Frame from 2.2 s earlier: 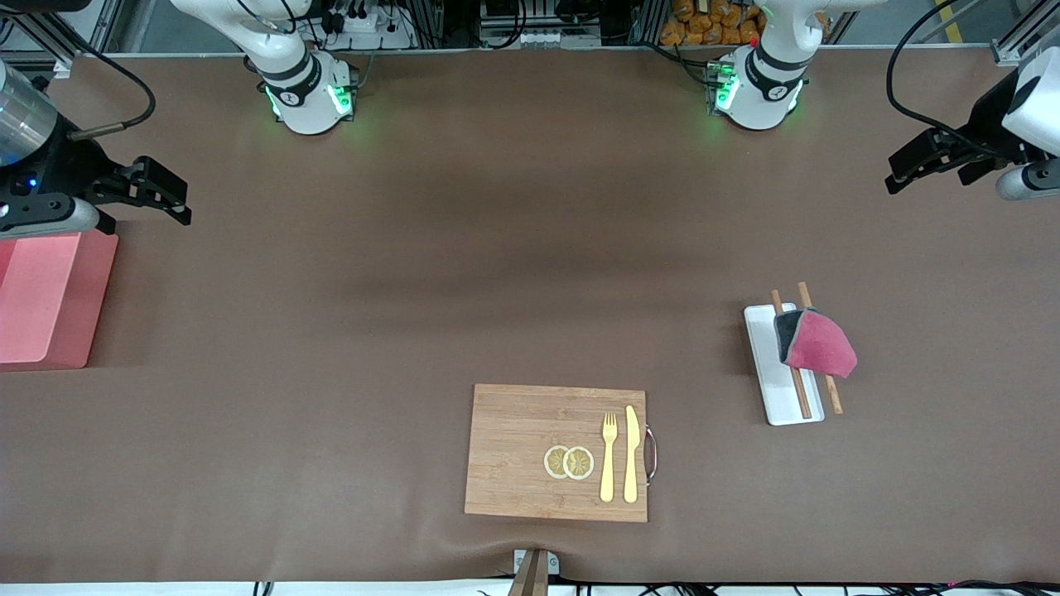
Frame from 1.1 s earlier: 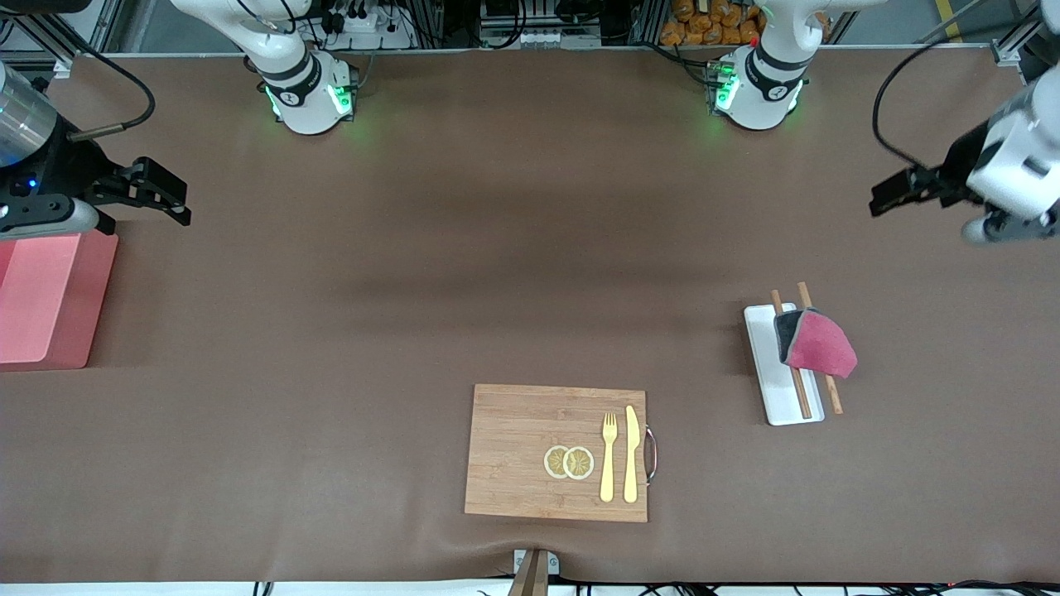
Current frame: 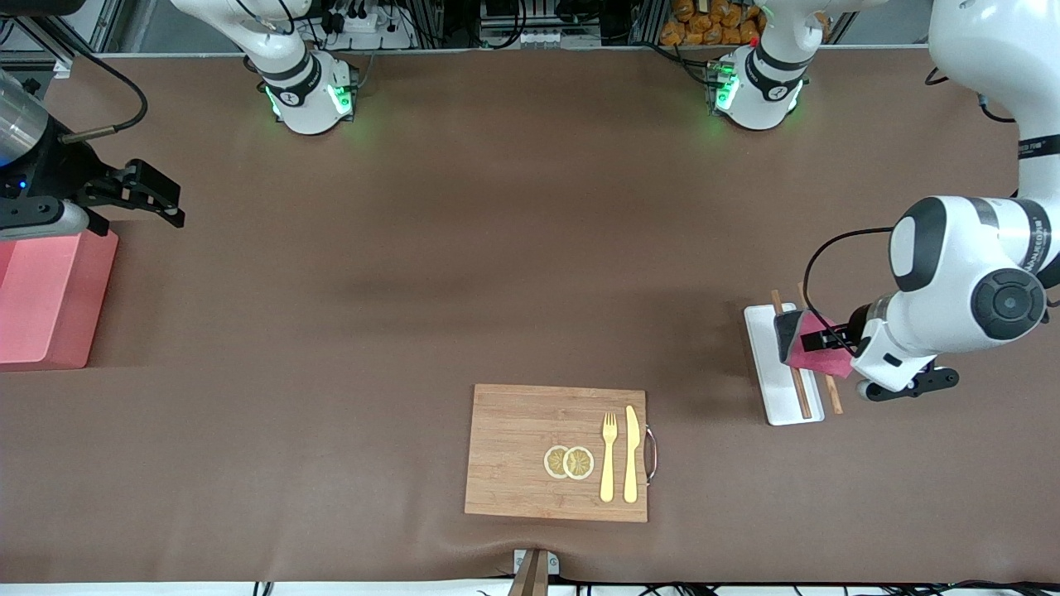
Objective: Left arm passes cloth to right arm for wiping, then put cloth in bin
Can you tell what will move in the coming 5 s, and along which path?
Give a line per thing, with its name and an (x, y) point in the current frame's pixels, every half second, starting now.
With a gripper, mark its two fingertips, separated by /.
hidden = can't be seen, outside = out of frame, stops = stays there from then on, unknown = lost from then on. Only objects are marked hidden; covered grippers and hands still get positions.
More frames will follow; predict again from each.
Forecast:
pink and grey cloth: (817, 343) (816, 343) (815, 343) (813, 342) (809, 341) (797, 342) (721, 329) (606, 312) (516, 300) (445, 285) (381, 272)
robot's left gripper: (809, 343)/(859, 333) (806, 347)/(849, 337) (807, 348)/(842, 340) (814, 347)/(828, 343) (819, 347)/(823, 346) (813, 350)/(817, 349) (730, 334)/(733, 332) (616, 310)/(618, 307) (502, 302)/(504, 299) (414, 287)/(415, 284) (380, 263)/(382, 260)
robot's right gripper: (110, 229)/(180, 221) (110, 230)/(180, 222) (110, 230)/(180, 222) (100, 230)/(170, 224) (95, 232)/(164, 227) (96, 241)/(159, 239) (167, 213)/(208, 238) (223, 196)/(242, 245) (272, 227)/(285, 283) (352, 255)/(361, 313) (364, 275)/(371, 325)

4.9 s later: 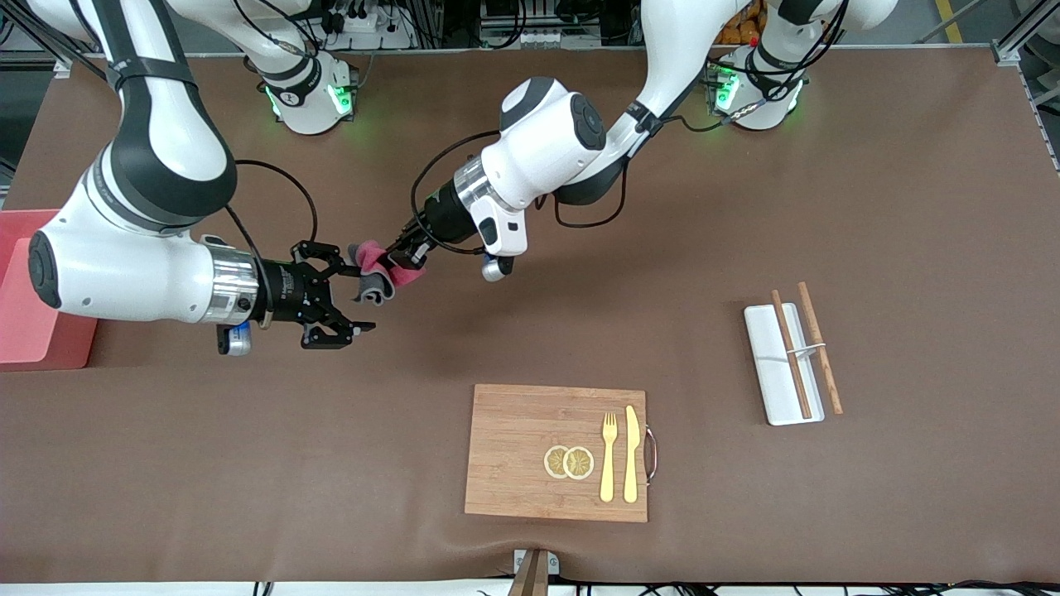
pink and grey cloth: (381, 272) (384, 272) (387, 274) (385, 280) (377, 303) (388, 327) (357, 345) (245, 334) (159, 324) (215, 334) (320, 344)
robot's left gripper: (381, 264)/(383, 260) (383, 267)/(385, 263) (385, 270)/(387, 267) (384, 272)/(386, 267) (385, 284)/(397, 250) (509, 279)/(534, 234) (676, 287)/(711, 244) (790, 305)/(832, 268) (866, 273)/(912, 242) (875, 255)/(934, 235) (873, 234)/(937, 223)
robot's right gripper: (364, 274)/(372, 325) (371, 278)/(377, 317) (380, 285)/(381, 288) (364, 288)/(364, 291) (353, 292)/(353, 294) (368, 326)/(369, 328) (352, 350)/(353, 351) (212, 344)/(213, 345) (117, 331)/(118, 332) (187, 353)/(188, 354) (314, 363)/(315, 364)

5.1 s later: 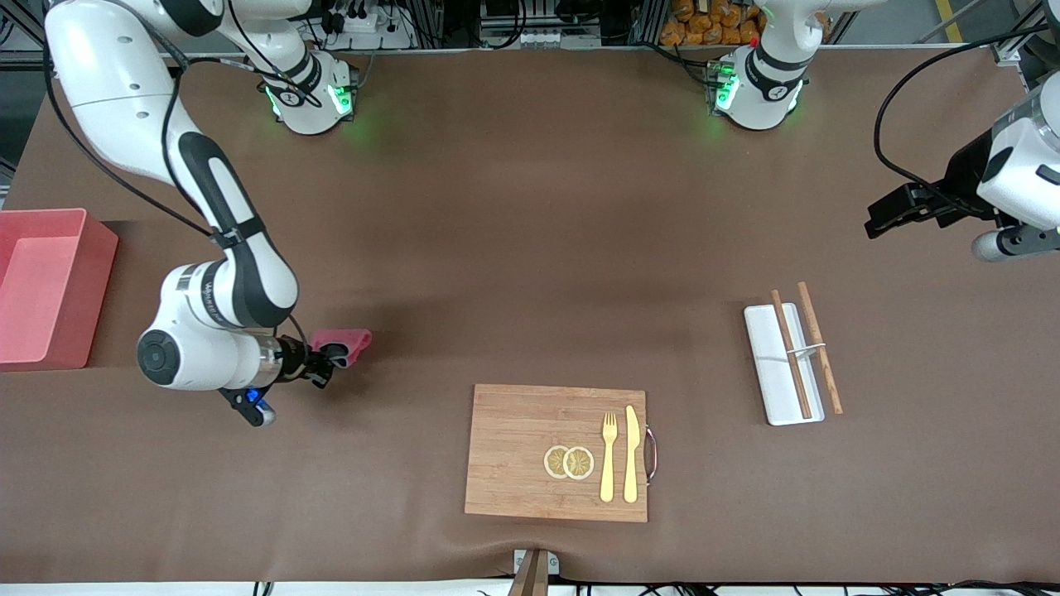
pink and grey cloth: (340, 346) (238, 328) (136, 309) (42, 278) (11, 281) (23, 313) (22, 304) stops
robot's right gripper: (327, 362)/(328, 363) (280, 358)/(282, 359) (137, 328)/(139, 329) outside outside (2, 324)/(18, 323) outside outside/(22, 303) (77, 305)/(131, 307) (162, 258)/(218, 268) (114, 240)/(173, 250)

